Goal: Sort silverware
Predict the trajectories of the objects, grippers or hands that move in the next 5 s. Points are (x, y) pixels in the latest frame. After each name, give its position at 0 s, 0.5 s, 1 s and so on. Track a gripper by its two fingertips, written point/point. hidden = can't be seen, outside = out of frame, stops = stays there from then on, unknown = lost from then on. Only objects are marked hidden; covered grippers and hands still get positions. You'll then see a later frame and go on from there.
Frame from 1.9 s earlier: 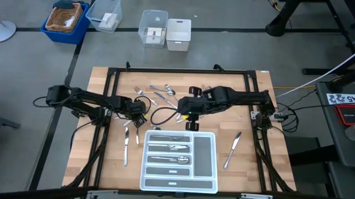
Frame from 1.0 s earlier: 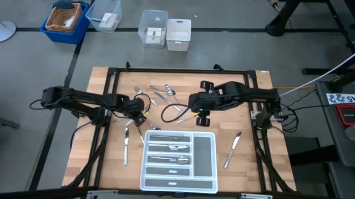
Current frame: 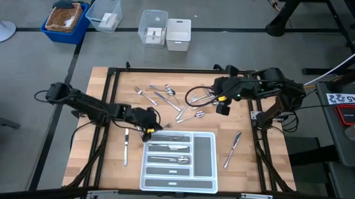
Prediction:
silver fork: (155, 129) (166, 138) stops
robot's left gripper: (163, 129)/(163, 130) (163, 138)/(163, 138) (164, 136)/(164, 136) (166, 130)/(166, 131) stops
robot's right gripper: (210, 92)/(212, 87) (217, 85)/(219, 80) (226, 87)/(230, 83) (229, 115)/(233, 113) (223, 139)/(227, 140) (230, 148)/(234, 149) (229, 149)/(234, 150) (231, 153)/(235, 153) (229, 152)/(232, 152) (229, 151)/(230, 151) (229, 149)/(230, 149)

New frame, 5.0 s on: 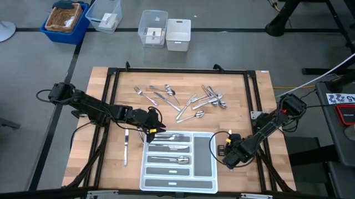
silver table knife: (231, 150) (228, 146) (227, 144) (229, 136) (221, 125) (216, 115) (206, 101) (199, 95) (194, 94) stops
robot's left gripper: (166, 128)/(166, 131) (166, 128)/(166, 131) (166, 128)/(166, 131) (166, 128)/(166, 131) (169, 127)/(169, 130) (173, 122)/(173, 125) (176, 113)/(177, 116) (185, 109)/(186, 112) (188, 109)/(189, 113) (187, 104)/(189, 107) (187, 103)/(189, 106)
robot's right gripper: (229, 149)/(230, 149) (226, 147)/(227, 147) (225, 145)/(226, 145) (228, 139)/(229, 139) (219, 127)/(220, 127) (214, 118)/(214, 118) (203, 103)/(204, 103) (196, 97)/(196, 97) (191, 99)/(192, 98) stops

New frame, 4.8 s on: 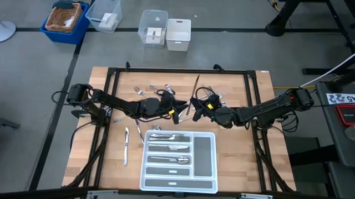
silver table knife: (193, 95) (193, 95) (193, 95) (193, 95) (192, 96) (183, 104) (169, 126) (168, 143) (167, 147) stops
robot's left gripper: (187, 103)/(189, 106) (188, 103)/(189, 105) (189, 103)/(191, 105) (194, 102)/(195, 104) (194, 103)/(194, 103) (184, 109)/(184, 109) (159, 135)/(159, 135) (158, 141)/(158, 141) (156, 148)/(156, 149) (158, 148)/(158, 151) (152, 138)/(153, 141)
robot's right gripper: (191, 99)/(192, 98) (191, 99)/(192, 98) (191, 98)/(192, 98) (192, 98)/(192, 98) (191, 99)/(192, 98) (186, 106)/(188, 103) (186, 130)/(186, 126) (199, 139)/(200, 136) (203, 139)/(204, 136) stops

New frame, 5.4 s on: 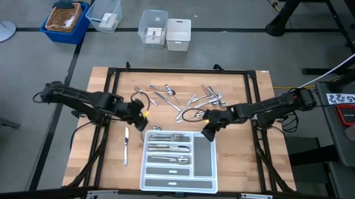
robot's left gripper: (144, 122)/(146, 123) (137, 125)/(140, 125) (138, 129)/(141, 128) (137, 129)/(140, 129) (138, 129)/(139, 129) (140, 127)/(140, 127) (136, 125)/(138, 125) (137, 127)/(140, 127) (135, 127)/(138, 127) (131, 127)/(135, 127) (131, 126)/(132, 126)
robot's right gripper: (201, 132)/(203, 129) (200, 114)/(202, 111) (201, 107)/(203, 104) stops

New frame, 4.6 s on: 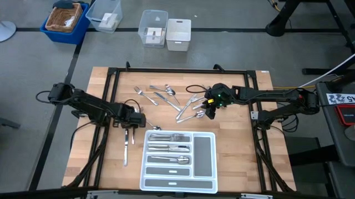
silver table knife: (134, 126) (134, 125) (134, 125) (141, 124) (152, 122) (159, 132) (160, 142) (164, 145) (169, 147) stops
robot's left gripper: (131, 126)/(134, 126) (131, 126)/(132, 126) (134, 125)/(135, 125) (137, 125)/(138, 125) (153, 123)/(153, 123) (160, 132)/(160, 134) (159, 143)/(159, 145) (162, 144)/(161, 147) (163, 140)/(163, 142) (163, 135)/(163, 136) (164, 131)/(164, 133)
robot's right gripper: (201, 107)/(203, 104) (201, 107)/(203, 104) (201, 107)/(203, 104) (201, 107)/(203, 103) (201, 107)/(203, 103) (201, 107)/(202, 103) (201, 107)/(202, 103) (200, 104)/(201, 101) (195, 107)/(196, 104) (193, 114)/(193, 111) (193, 117)/(193, 114)

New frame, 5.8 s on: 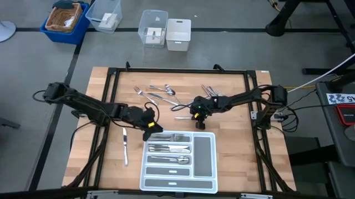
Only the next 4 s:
silver spoon: (190, 118) (179, 122) (175, 139) (175, 157) (172, 159) stops
robot's left gripper: (163, 129)/(163, 131) (148, 125)/(148, 127) (138, 117)/(139, 118) (138, 116)/(139, 117) (136, 114)/(137, 115) (130, 111)/(131, 112) (133, 112)/(134, 114) (134, 110)/(135, 111) (132, 113)/(133, 115)
robot's right gripper: (192, 120)/(192, 120) (178, 120)/(178, 120) (176, 143)/(176, 143) (170, 156)/(170, 155) (172, 160)/(172, 160) (173, 161)/(173, 158) (166, 151)/(166, 148) (168, 137)/(167, 133) (188, 115)/(188, 111)

